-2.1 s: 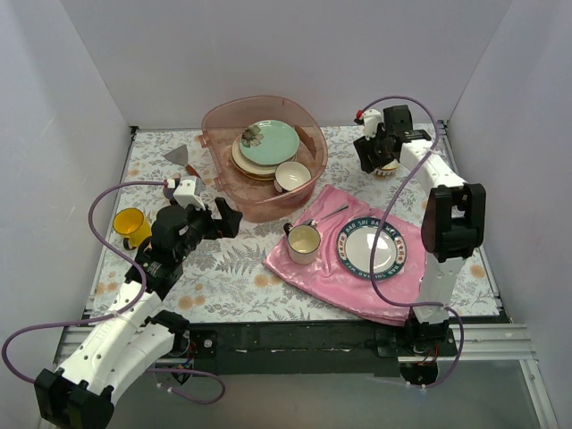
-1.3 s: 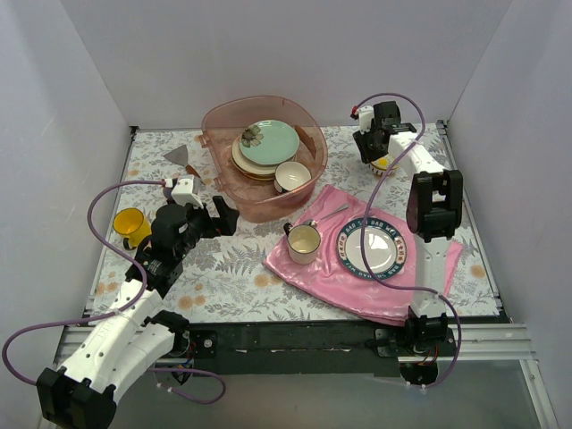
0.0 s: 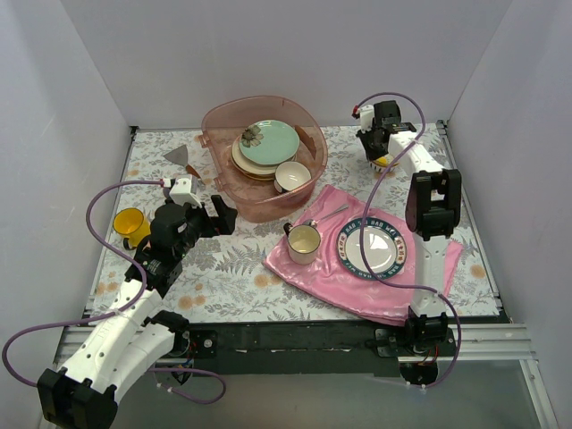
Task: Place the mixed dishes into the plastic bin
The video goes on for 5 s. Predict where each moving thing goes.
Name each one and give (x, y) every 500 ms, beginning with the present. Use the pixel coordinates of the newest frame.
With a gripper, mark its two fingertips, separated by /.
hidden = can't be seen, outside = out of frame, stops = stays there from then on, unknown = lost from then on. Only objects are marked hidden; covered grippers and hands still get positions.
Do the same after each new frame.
patterned bowl with yellow flower centre: (384, 155) (384, 149) (387, 151) (390, 153) (386, 176) (380, 204) (376, 217) (371, 225) (365, 231) (357, 229) (327, 210)
robot's left gripper: (205, 210)/(235, 209) (204, 210)/(235, 209) (203, 209)/(234, 208) (206, 209)/(236, 208) (248, 217)/(262, 210) (301, 233)/(315, 218) (326, 233)/(349, 214) (340, 236)/(357, 226) (345, 237)/(347, 236) (337, 235)/(339, 234) (309, 217)/(311, 216)
robot's right gripper: (369, 158)/(370, 157) (370, 154)/(371, 154) (374, 153)/(375, 153) (376, 157)/(377, 157) (381, 191)/(381, 191) (379, 229)/(379, 228) (374, 242)/(374, 241) (370, 248)/(370, 248) (368, 251)/(367, 251) (361, 259)/(359, 246) (354, 265)/(352, 241)

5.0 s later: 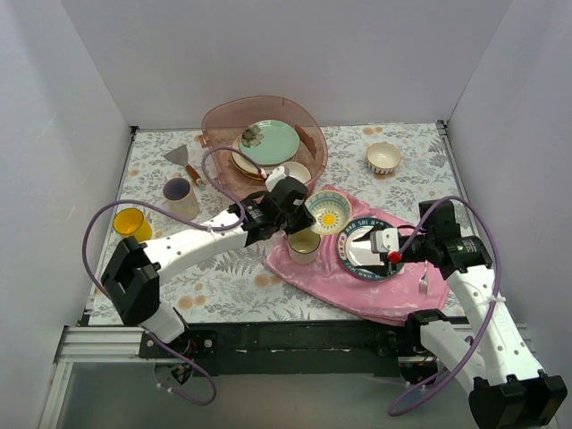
patterned bowl with yellow flower centre: (328, 212) (302, 179) (290, 163) (292, 164) (293, 168) (292, 171) stops
robot's left gripper: (312, 220)/(314, 219) (285, 193)/(287, 192) (274, 157)/(276, 156) (278, 162)/(280, 161) (276, 170)/(279, 170) (273, 171)/(280, 170) (266, 162)/(288, 159) (241, 159)/(271, 157) (217, 196)/(247, 200) (214, 208)/(244, 212) (212, 208)/(242, 212)
robot's right gripper: (354, 265)/(352, 241) (355, 254)/(360, 232) (362, 241)/(370, 221) (363, 240)/(372, 220) (364, 240)/(372, 220) (364, 241)/(373, 221) (365, 240)/(374, 221) (369, 237)/(380, 219) (373, 235)/(384, 219) (380, 197)/(393, 183) (373, 182)/(385, 168)

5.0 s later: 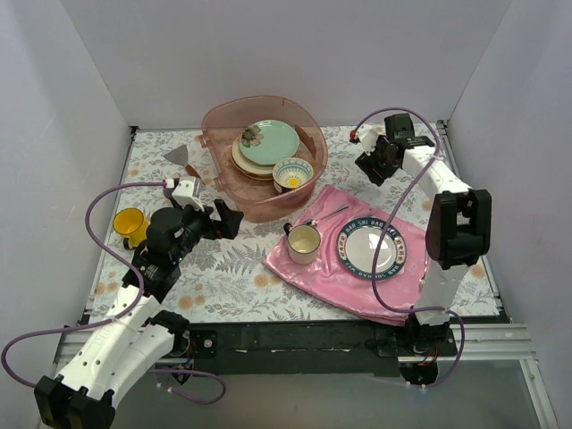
cream bowl with striped outside: (383, 158) (383, 159) (383, 160) (381, 163) (376, 171) (359, 196) (342, 221) (339, 230) (337, 237) (331, 231) (317, 211)
robot's left gripper: (212, 208)/(242, 212) (211, 208)/(240, 211) (209, 208)/(239, 210) (210, 207)/(240, 210) (222, 211)/(247, 210) (256, 225)/(269, 215) (294, 235)/(317, 220) (308, 237)/(336, 224) (315, 241)/(319, 240) (308, 235)/(313, 233) (293, 214)/(298, 212)
robot's right gripper: (372, 181)/(384, 167) (374, 179)/(383, 167) (379, 175)/(380, 173) (380, 182)/(380, 182) (373, 196)/(373, 196) (349, 237)/(349, 237) (341, 249)/(341, 249) (341, 255)/(341, 255) (338, 260)/(338, 260) (337, 260)/(335, 246) (348, 254)/(348, 228)

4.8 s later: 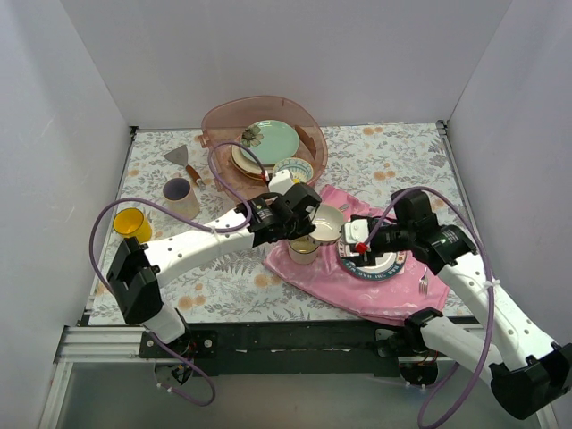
cream bowl with striped outside: (326, 223) (305, 196) (286, 158) (283, 151) (289, 162) (290, 167) stops
robot's left gripper: (303, 226)/(308, 224) (282, 203)/(287, 201) (264, 158)/(269, 156) (265, 156)/(270, 155) (273, 162)/(277, 160) (272, 166)/(280, 164) (264, 159)/(288, 152) (228, 148)/(259, 140) (185, 180)/(213, 164) (166, 210)/(182, 182) (169, 212)/(177, 197)
robot's right gripper: (341, 257)/(339, 233) (350, 257)/(351, 233) (355, 252)/(361, 229) (357, 250)/(364, 227) stops

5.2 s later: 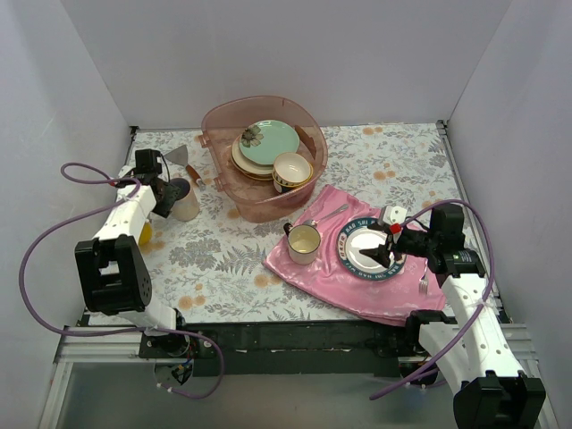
pink mug with dark interior: (181, 198) (181, 198) (175, 179) (173, 144) (204, 141) (239, 157) (250, 168) (249, 174) (250, 177) (250, 181) (252, 183)
robot's left gripper: (169, 211)/(174, 201) (167, 210)/(168, 207) (160, 197)/(161, 195) (157, 158)/(158, 155) (212, 149)/(215, 148) (229, 157)/(232, 156) (230, 165)/(233, 165) (232, 170)/(234, 170) (233, 173)/(236, 173) (234, 177)/(237, 177) (236, 179)/(242, 178)

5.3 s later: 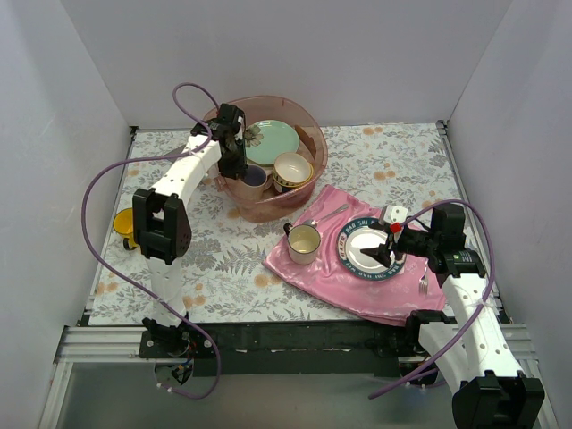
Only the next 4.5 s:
yellow mug: (132, 227) (132, 227) hidden hidden (132, 227) (135, 226) (148, 210) (183, 164) (230, 142) (253, 147)
robot's left gripper: (236, 178)/(243, 177) (227, 161)/(249, 157) (182, 174)/(213, 160) (142, 208)/(167, 185) (134, 217)/(154, 196) (142, 218)/(144, 216) (148, 203)/(151, 200) (190, 148)/(193, 147) (247, 134)/(249, 133) (270, 142)/(272, 143)

